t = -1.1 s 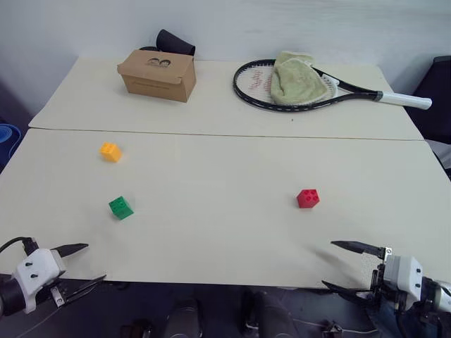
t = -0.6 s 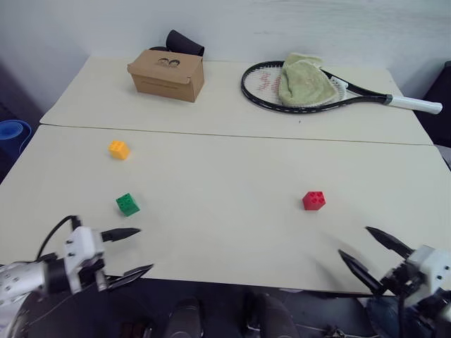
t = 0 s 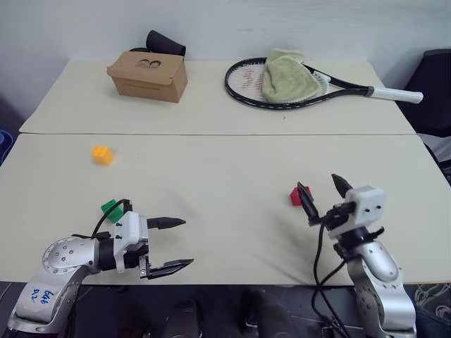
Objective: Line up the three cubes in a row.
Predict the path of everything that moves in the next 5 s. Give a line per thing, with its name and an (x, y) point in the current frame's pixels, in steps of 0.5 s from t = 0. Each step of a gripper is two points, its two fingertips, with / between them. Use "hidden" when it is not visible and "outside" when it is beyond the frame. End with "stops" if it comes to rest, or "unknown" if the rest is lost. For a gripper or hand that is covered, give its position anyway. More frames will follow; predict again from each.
red cube block: (300, 196) (297, 194) (283, 186) (242, 214) (241, 209) (242, 209) (242, 210) (245, 210) stops
green cube block: (113, 211) (111, 211) (109, 212) (113, 209) (111, 210) (113, 210) (111, 211) (115, 208) (128, 199) (144, 188) (179, 197)
left gripper: (186, 222)/(195, 260) (185, 218)/(195, 255) (178, 215)/(190, 250) (168, 221)/(181, 256) (120, 232)/(142, 258) (24, 270)/(62, 277) (68, 226)/(106, 217) (97, 214)/(129, 203) (116, 197)/(140, 195) (136, 181)/(151, 190) (176, 188)/(184, 204)
right gripper: (332, 174)/(298, 182) (314, 184)/(288, 191) (281, 173)/(273, 186) (234, 204)/(236, 219) (246, 193)/(246, 217) (277, 177)/(274, 214) (275, 189)/(272, 226) (268, 192)/(266, 230) (274, 197)/(272, 234) (283, 199)/(280, 236) (293, 203)/(287, 240)

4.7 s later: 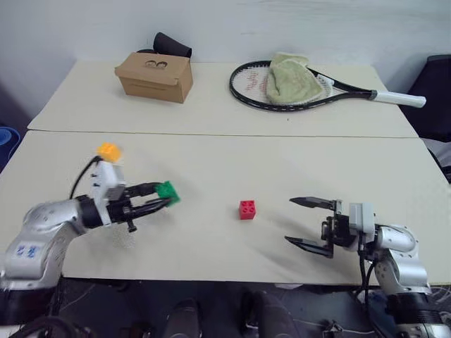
green cube block: (167, 193) (187, 200) (206, 208) (213, 211) (212, 212) (219, 211) (215, 212) stops
yellow cube block: (109, 153) (108, 153) (107, 153) (104, 154) (101, 156) (111, 151) (105, 154) (103, 155) (126, 177) (173, 211) (176, 209)
left gripper: (163, 184)/(173, 199) (185, 191)/(191, 206) (207, 198)/(210, 213) (171, 199)/(180, 217) (96, 197)/(119, 218) (35, 195)/(71, 194) (71, 153)/(101, 154) (90, 147)/(111, 150) (122, 170)/(131, 178) (176, 201)/(174, 218) (177, 199)/(175, 221)
right gripper: (289, 200)/(285, 237) (295, 205)/(288, 242) (301, 209)/(291, 247) (300, 205)/(289, 243) (295, 195)/(283, 233) (282, 184)/(270, 222) (278, 182)/(266, 219) (284, 193)/(271, 228) (294, 203)/(283, 239) (294, 203)/(288, 243) (290, 199)/(283, 238)

